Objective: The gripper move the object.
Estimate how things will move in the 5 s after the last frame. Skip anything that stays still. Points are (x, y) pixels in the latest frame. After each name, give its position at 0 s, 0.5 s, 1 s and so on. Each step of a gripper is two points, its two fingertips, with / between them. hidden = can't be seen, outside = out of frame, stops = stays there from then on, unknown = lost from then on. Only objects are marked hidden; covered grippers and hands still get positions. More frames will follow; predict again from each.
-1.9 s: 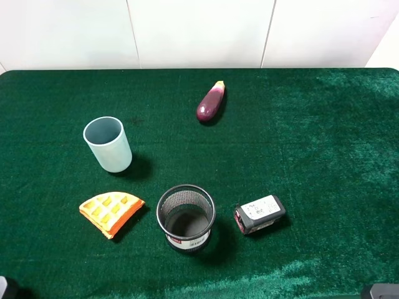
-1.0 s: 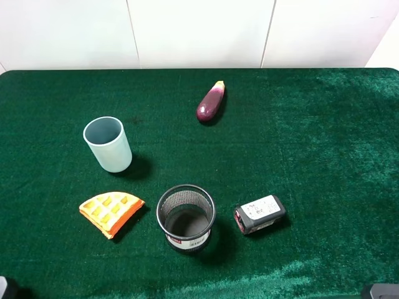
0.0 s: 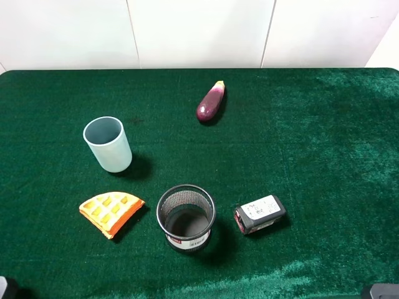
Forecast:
black mesh pen holder: (186, 218) (186, 218) (186, 218) (186, 218) (186, 218) (186, 218) (186, 218) (186, 218) (191, 216) (191, 216) (183, 201)
black robot gripper: outside outside (275, 163)/(329, 122) (216, 177)/(269, 138) (191, 192)/(245, 155) (179, 210)/(233, 174) (179, 220)/(232, 186) (179, 227)/(231, 193) (203, 218)/(213, 211) (209, 218)/(213, 214) (200, 196)/(205, 193)

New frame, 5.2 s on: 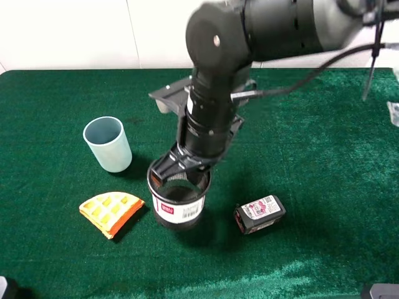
black mesh pen holder: (178, 194) (181, 142) (200, 94) (243, 53) (266, 56) (259, 75) (256, 86) (255, 91) stops
black robot gripper: (195, 186)/(201, 183) (198, 137)/(204, 134) (216, 93)/(222, 90) (257, 55)/(263, 54) (279, 58)/(284, 58) (269, 76)/(274, 76) (264, 87)/(269, 87) (258, 89)/(276, 88) (251, 86)/(291, 84) (268, 65)/(315, 65) (287, 44)/(341, 46)

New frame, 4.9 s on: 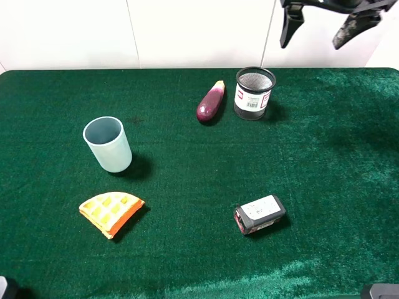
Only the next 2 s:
black robot gripper: (282, 47)/(335, 49) (320, 34)/(371, 36) (359, 29)/(398, 31) outside outside

